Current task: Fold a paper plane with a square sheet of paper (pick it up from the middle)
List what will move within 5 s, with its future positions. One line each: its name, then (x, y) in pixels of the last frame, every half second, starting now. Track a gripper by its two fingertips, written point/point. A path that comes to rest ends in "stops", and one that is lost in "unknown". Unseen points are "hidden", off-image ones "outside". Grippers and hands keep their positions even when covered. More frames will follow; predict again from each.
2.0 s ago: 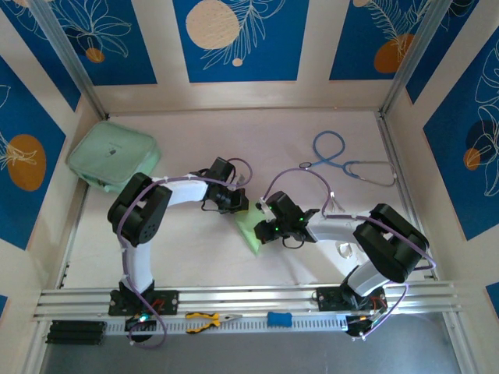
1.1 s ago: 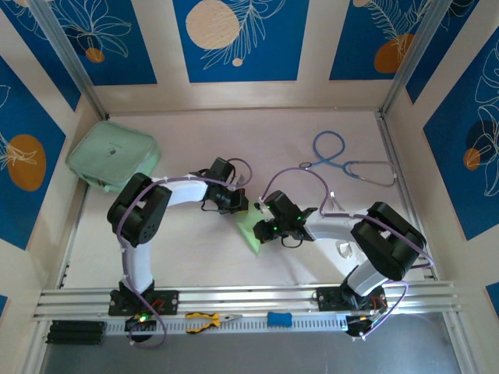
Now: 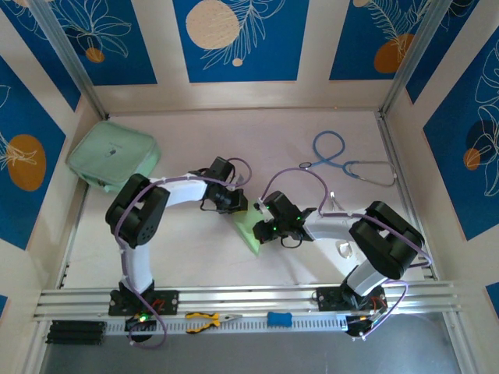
robot's left gripper: (245, 211)/(247, 211) (243, 206)/(244, 206) (246, 226)/(246, 226) (246, 231)/(246, 230) (244, 234)/(245, 234) (244, 234)/(245, 233) (245, 228)/(245, 228) stops
robot's right gripper: (256, 232)/(257, 232) (256, 231)/(256, 231) (256, 231)/(256, 231) (256, 230)/(257, 230) (256, 231)/(257, 230) (256, 222)/(265, 221) (253, 237)/(253, 237) (245, 236)/(246, 236) (251, 240)/(251, 240) (254, 242)/(254, 242) (254, 232)/(254, 232)

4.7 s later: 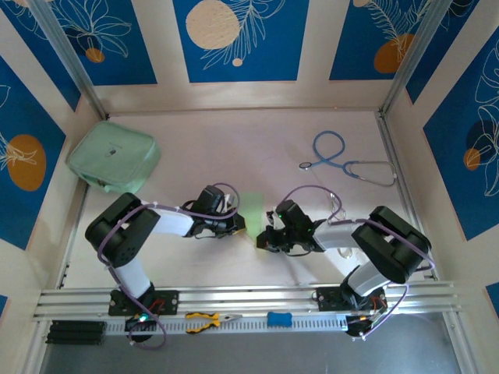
robot's left gripper: (246, 228)/(246, 227) (246, 227)/(246, 227) (246, 227)/(246, 227) (247, 225)/(247, 224) (247, 227)/(248, 227) (238, 219)/(239, 218) (229, 214)/(230, 214) (245, 218)/(246, 217) (245, 223)/(245, 222) stops
robot's right gripper: (257, 244)/(257, 245) (249, 229)/(250, 229) (249, 232)/(249, 232) (253, 237)/(254, 237) (253, 237)/(254, 237) (253, 237)/(253, 237) (253, 237)/(253, 237) (256, 237)/(256, 237) (257, 237)/(257, 237) (251, 235)/(251, 235) (264, 245)/(265, 245)

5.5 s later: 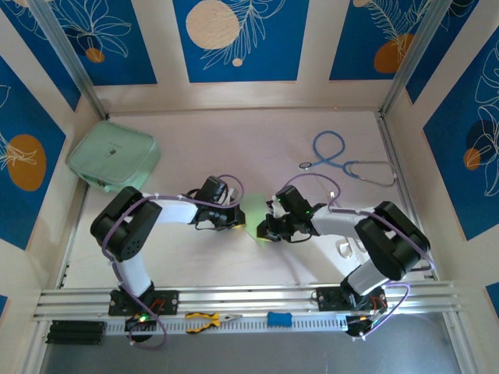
robot's left gripper: (244, 223)/(245, 223) (244, 223)/(245, 223) (243, 229)/(246, 228) (233, 222)/(240, 219) (229, 219)/(237, 215) (229, 217)/(236, 213) (230, 218)/(237, 214) (230, 219)/(237, 214) (230, 219)/(237, 214) (231, 217)/(239, 211) (236, 215)/(240, 212)
robot's right gripper: (257, 236)/(259, 236) (269, 246)/(270, 246) (271, 236)/(278, 239) (268, 236)/(276, 238) (259, 228)/(267, 229) (256, 227)/(264, 228) (252, 225)/(263, 226) (256, 228)/(260, 228) (258, 227)/(259, 227) stops

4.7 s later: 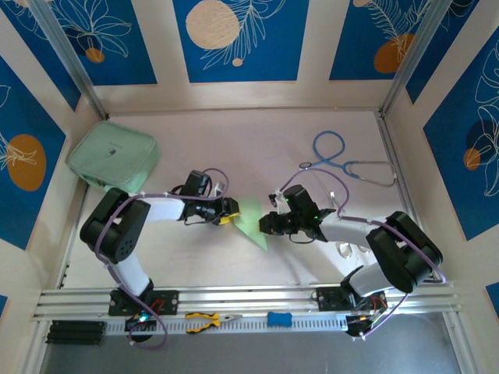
robot's left gripper: (233, 217)/(240, 212) (238, 212)/(239, 211) (236, 213)/(236, 213) (240, 212)/(243, 209) stops
robot's right gripper: (259, 226)/(260, 226) (260, 226)/(265, 227) (261, 235)/(271, 230) (258, 243)/(266, 232) (257, 237)/(264, 228) (260, 234)/(264, 228) (259, 233)/(264, 229) stops

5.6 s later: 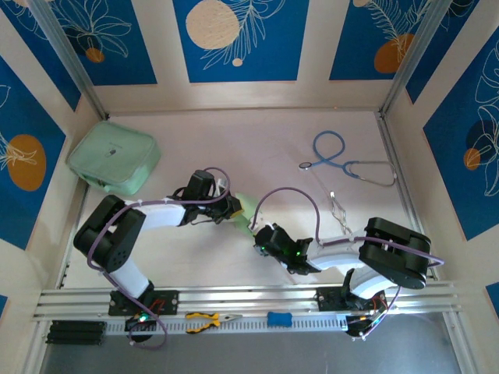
robot's left gripper: (243, 210)/(244, 210) (237, 208)/(243, 203) (230, 208)/(237, 203) (230, 208)/(237, 203) (233, 208)/(236, 205) (239, 214)/(239, 213) (240, 221)/(241, 220) (240, 221)/(241, 220) (240, 221)/(241, 220) (240, 220)/(240, 220) (239, 217)/(240, 216)

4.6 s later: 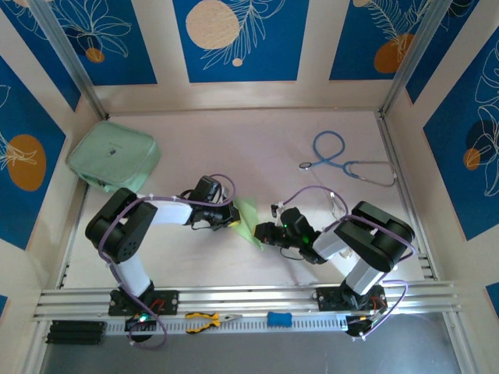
robot's left gripper: (240, 220)/(240, 220) (240, 213)/(241, 213) (247, 216)/(247, 215) (247, 214)/(248, 213) (249, 211)/(250, 211) (250, 212)/(251, 211) (250, 212)/(251, 212) (250, 212)/(251, 212) (250, 213)/(252, 212) stops

